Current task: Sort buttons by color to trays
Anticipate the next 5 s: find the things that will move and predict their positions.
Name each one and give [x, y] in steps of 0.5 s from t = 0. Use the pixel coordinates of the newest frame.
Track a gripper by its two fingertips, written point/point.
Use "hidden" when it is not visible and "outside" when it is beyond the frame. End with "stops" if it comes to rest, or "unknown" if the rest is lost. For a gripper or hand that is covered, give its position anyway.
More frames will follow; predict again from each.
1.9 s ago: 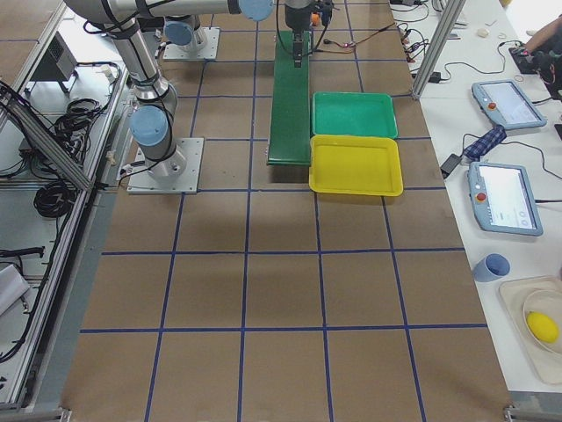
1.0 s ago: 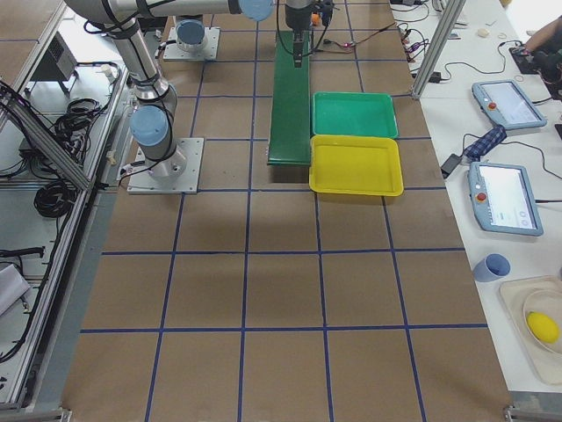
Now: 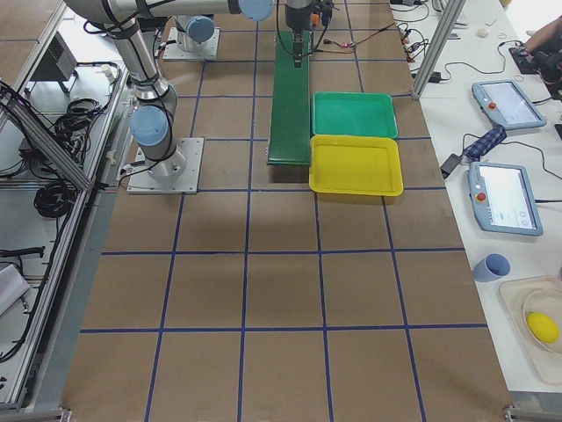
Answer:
robot's left gripper: [312, 7]/[307, 14] [309, 14]/[304, 20] [308, 17]/[304, 23] [307, 21]/[304, 24] [307, 21]/[304, 25] [310, 14]/[307, 17] [313, 13]/[308, 16] [307, 27]/[298, 28] [298, 34]/[289, 35] [297, 38]/[288, 40] [305, 32]/[290, 35]

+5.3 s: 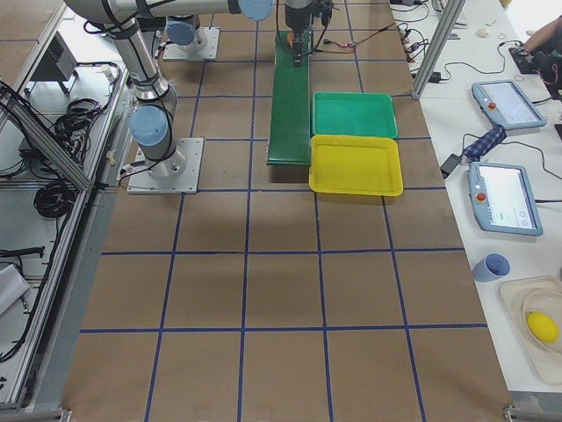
orange cylinder: [292, 40] [291, 42] [291, 45] [291, 48] [291, 51] [292, 54] [292, 57] [292, 59] [292, 62] [292, 64] [292, 67]
robot's left gripper: [308, 27]/[293, 32] [308, 14]/[295, 20] [306, 13]/[294, 18] [304, 14]/[293, 19] [303, 17]/[292, 22] [305, 20]/[294, 26] [308, 26]/[298, 32] [306, 28]/[300, 33] [306, 23]/[302, 26] [309, 29]/[302, 31] [299, 35]/[292, 37]

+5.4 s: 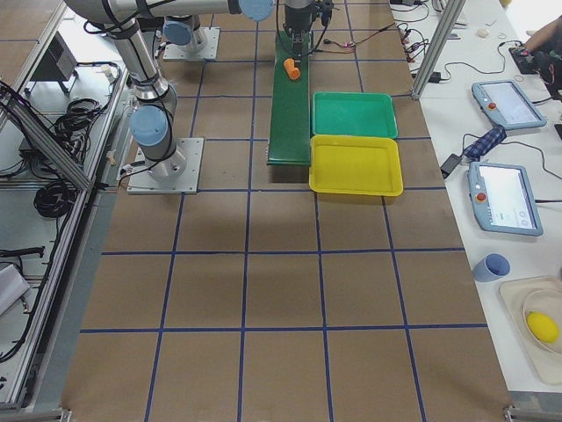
orange cylinder: [292, 69] [292, 71] [292, 74] [292, 76] [292, 79] [291, 82] [291, 84] [291, 87] [291, 89] [291, 92] [291, 95]
yellow push button: hidden hidden hidden [295, 46] [295, 49] [295, 51] [296, 53] [296, 56] [296, 58] [296, 60] [296, 63]
robot's left gripper: [299, 43]/[291, 46] [302, 39]/[288, 44] [304, 21]/[291, 28] [298, 5]/[289, 13] outside/[299, 2] outside/[295, 5] outside/[295, 7] [299, 2]/[295, 10] [300, 6]/[298, 9] outside [308, 0]/[303, 3]
robot's right gripper: [298, 49]/[298, 66] [298, 49]/[298, 67] [298, 49]/[298, 66] [298, 49]/[298, 66] [298, 49]/[298, 66] [298, 49]/[298, 67] [298, 48]/[297, 66] [303, 54]/[302, 71] [304, 56]/[304, 71] [297, 55]/[303, 69] [293, 64]/[311, 74]

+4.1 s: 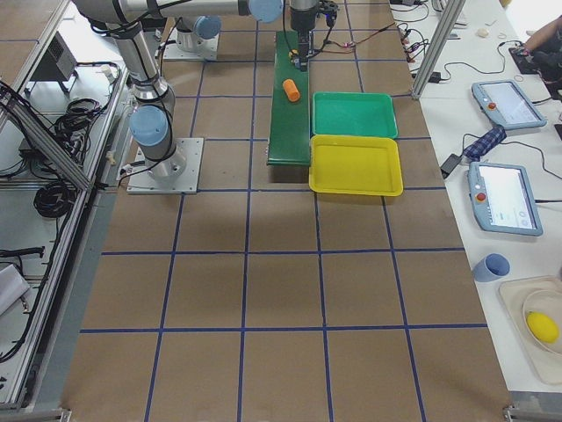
orange cylinder: [291, 90] [291, 93] [291, 95] [291, 98] [291, 101] [291, 104] [292, 107] [292, 111] stops
robot's left gripper: [300, 4]/[298, 8] outside [307, 3]/[302, 5] [300, 19]/[293, 21] [291, 35]/[284, 36] [290, 40]/[283, 42] [296, 34]/[282, 39] [303, 4]/[295, 13] outside/[290, 6] [291, 1]/[292, 10] [292, 2]/[297, 11]
robot's right gripper: [303, 56]/[304, 71] [297, 55]/[304, 69] [293, 65]/[312, 75] [294, 77]/[317, 82] [295, 88]/[320, 87] [288, 101]/[313, 98] [282, 109]/[306, 107] [277, 117]/[299, 117] [274, 115]/[296, 115] [281, 114]/[303, 112] [281, 113]/[303, 110]

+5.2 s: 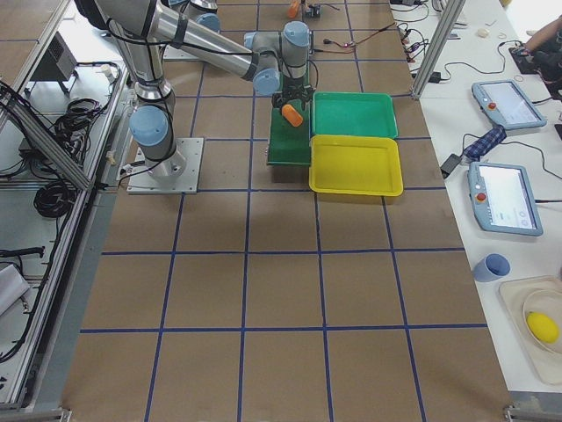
orange cylinder: [292, 115] [292, 118] [292, 122] [292, 125] [292, 128] [292, 131] [292, 134] [292, 137] [293, 140] [295, 143] [296, 146]
robot's left gripper: outside/[299, 8] outside/[304, 3] [288, 3]/[299, 10] [284, 7]/[295, 14] [285, 14]/[291, 17] [287, 8]/[294, 11] [292, 9]/[300, 12] [290, 22]/[298, 25] [288, 38]/[297, 40] [286, 42]/[299, 44] [290, 27]/[307, 32]

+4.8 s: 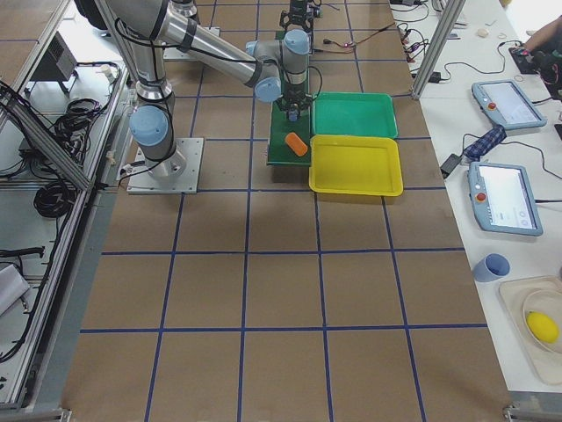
orange cylinder: [296, 144] [296, 147] [297, 151] [296, 158] [296, 175] [302, 195] stops
yellow push button: [293, 113] [310, 119] [327, 125] [338, 134] [335, 144] stops
robot's left gripper: [284, 38]/[302, 42] [295, 13]/[309, 20] outside/[306, 6] [305, 1]/[306, 11] [311, 3]/[310, 14] [315, 3]/[314, 12] [316, 7]/[316, 15] [316, 9]/[316, 17] [311, 12]/[313, 18] [311, 11]/[313, 14] [310, 8]/[313, 10]
robot's right gripper: [286, 117]/[299, 116] [296, 114]/[306, 113] [326, 122]/[335, 122] [334, 137]/[344, 137] [328, 144]/[342, 143] [315, 124]/[338, 122] [285, 109]/[307, 106] [282, 110]/[304, 106] [276, 114]/[298, 114] stops

